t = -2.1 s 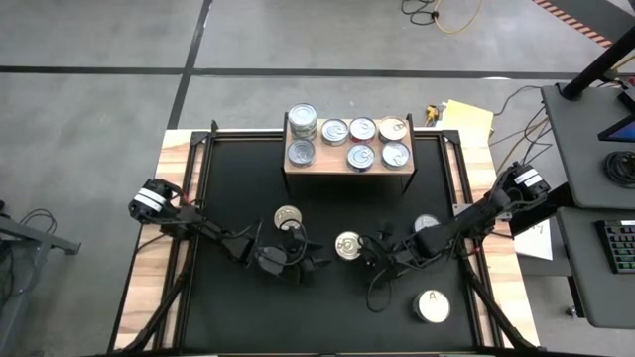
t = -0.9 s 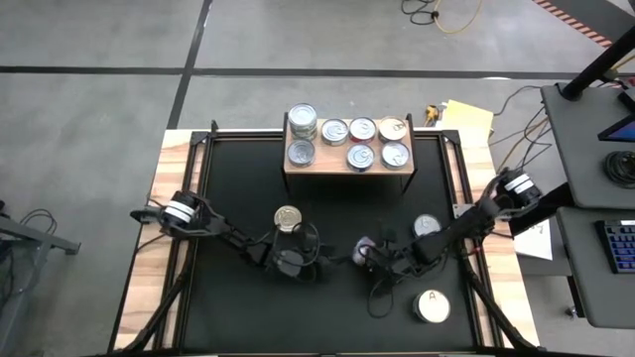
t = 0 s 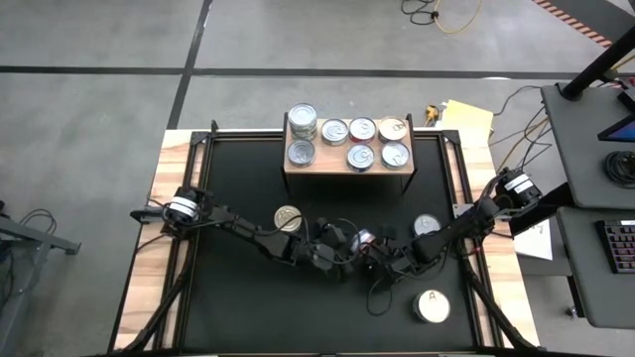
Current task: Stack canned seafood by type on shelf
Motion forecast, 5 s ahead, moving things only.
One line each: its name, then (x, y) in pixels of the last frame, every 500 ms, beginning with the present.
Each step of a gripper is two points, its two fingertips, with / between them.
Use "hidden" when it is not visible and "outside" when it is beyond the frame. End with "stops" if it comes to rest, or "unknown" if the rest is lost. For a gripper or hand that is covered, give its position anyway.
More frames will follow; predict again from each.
gold-lid can with blue and red label: (363, 243) (361, 244) (361, 246) (354, 243) (350, 244) (333, 250) (333, 250) (335, 249) (336, 246) (338, 235) (347, 213)
left gripper: (358, 239)/(360, 253) (360, 240)/(364, 250) (359, 242)/(364, 251) (353, 237)/(358, 249) (347, 240)/(351, 250) (330, 250)/(328, 253) (330, 249)/(328, 253) (332, 248)/(330, 251) (334, 249)/(329, 247) (335, 248)/(327, 234) (335, 236)/(330, 214)
right gripper: (361, 239)/(367, 250) (360, 239)/(365, 252) (364, 238)/(362, 259) (371, 250)/(368, 259) (372, 264)/(375, 268) (364, 274)/(367, 276) (353, 270)/(356, 273) (344, 255)/(346, 260) (339, 244)/(341, 250) (342, 231)/(343, 238) (352, 209)/(352, 216)

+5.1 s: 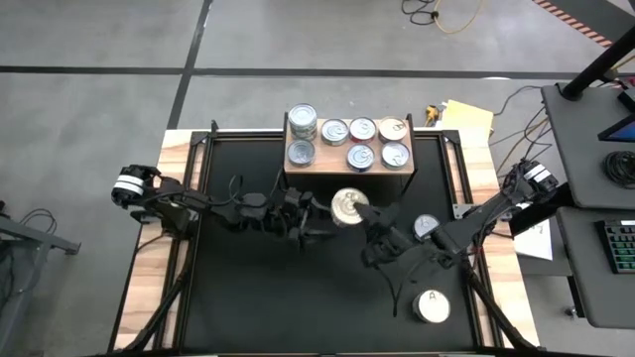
gold-lid can with blue and red label: (349, 208) (369, 142) (380, 126) (390, 130) (391, 128) stops
left gripper: (335, 234)/(330, 210) (316, 223)/(317, 196) (301, 200)/(295, 188) stops
right gripper: (354, 204)/(354, 212) (375, 139)/(370, 148) (385, 121)/(378, 133) (392, 121)/(387, 138) (392, 117)/(389, 139) (395, 113)/(391, 138) (396, 112)/(392, 137) stops

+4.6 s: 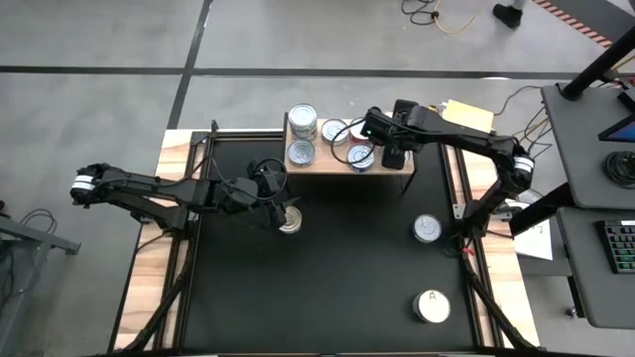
left gripper: (302, 196)/(296, 192) (302, 197)/(296, 192) (296, 214)/(290, 201) (289, 226)/(284, 209) (282, 237)/(279, 217) (288, 241)/(283, 219) (292, 242)/(284, 218) (295, 239)/(284, 217) (297, 237)/(283, 217) stops
right gripper: (397, 110)/(391, 140) (400, 109)/(391, 141) (403, 121)/(388, 150) (390, 160)/(382, 187) (377, 199)/(376, 224) (379, 228)/(370, 247) (395, 227)/(381, 246) (411, 220)/(400, 242) (424, 215)/(413, 241) stops

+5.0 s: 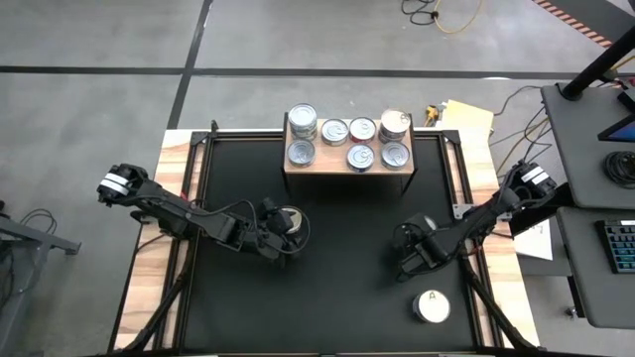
silver-lid can with blue label: (423, 229) (402, 240) (391, 244) (391, 244) (390, 245) (378, 251) (362, 256) (352, 259) stops
left gripper: (298, 234)/(282, 214) (299, 234)/(282, 214) (301, 235)/(285, 215) (307, 250)/(296, 225) (319, 272)/(318, 245) (324, 281)/(327, 251) (324, 282)/(329, 254) (327, 281)/(331, 254) (335, 277)/(336, 251) (342, 273)/(340, 249) (350, 275)/(352, 246)
right gripper: (426, 216)/(416, 241) (406, 228)/(396, 252) (395, 232)/(385, 256) (395, 232)/(385, 256) (394, 233)/(384, 257) (382, 238)/(372, 262) (367, 243)/(357, 268) (360, 246)/(352, 271) (366, 248)/(360, 270) (373, 249)/(369, 269) (373, 249)/(369, 268)

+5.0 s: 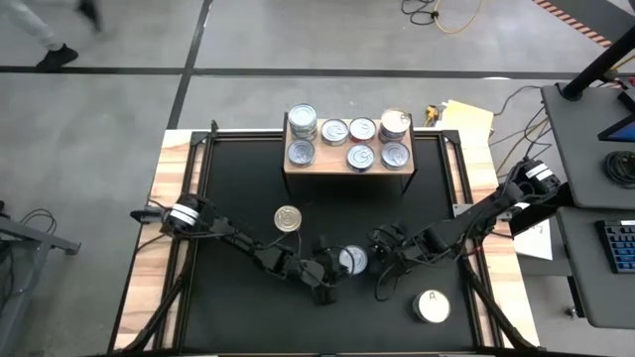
silver-lid can with blue label: (353, 260) (352, 260) (349, 261) (346, 261) (346, 261) (343, 260) (343, 256) (347, 250) (351, 245) stops
left gripper: (350, 275)/(352, 246) (349, 274)/(352, 247) (347, 274)/(350, 248) (345, 275)/(347, 249) (345, 274)/(347, 248) (343, 273)/(345, 247) (334, 273)/(335, 251) (323, 274)/(323, 256) (312, 274)/(311, 262) (317, 267)/(317, 258) (329, 262)/(330, 249)
right gripper: (373, 249)/(369, 268) (372, 250)/(368, 268) (367, 252)/(364, 267) (363, 253)/(359, 267) (353, 253)/(350, 266) (341, 253)/(342, 265) (340, 250)/(343, 262) (347, 245)/(347, 256) (354, 239)/(352, 251) stops

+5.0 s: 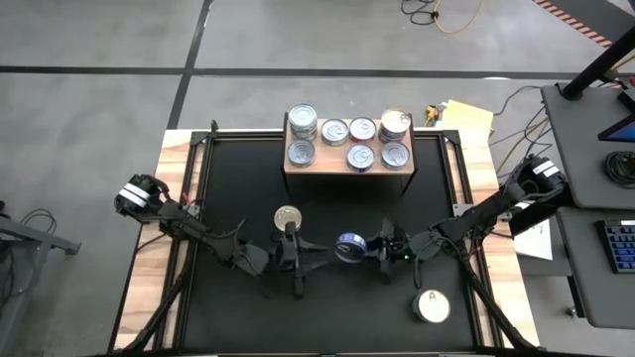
silver-lid can with blue label: (351, 248) (350, 254) (347, 255) (346, 255) (346, 256) (346, 257) (331, 252) (319, 249) stops
left gripper: (329, 262)/(330, 249) (331, 267)/(331, 246) (333, 267)/(333, 247) (337, 268)/(337, 246) (349, 267)/(349, 248) (347, 265)/(347, 250) (331, 256)/(330, 251) (319, 249)/(316, 252) stops
right gripper: (356, 243)/(353, 254) (353, 249)/(353, 261) (350, 250)/(350, 262) (349, 250)/(349, 262) (349, 251)/(349, 263) (353, 247)/(354, 268) (359, 249)/(361, 272) (361, 250)/(363, 273) (347, 249)/(349, 265) (332, 248)/(335, 258) (323, 245)/(326, 252)

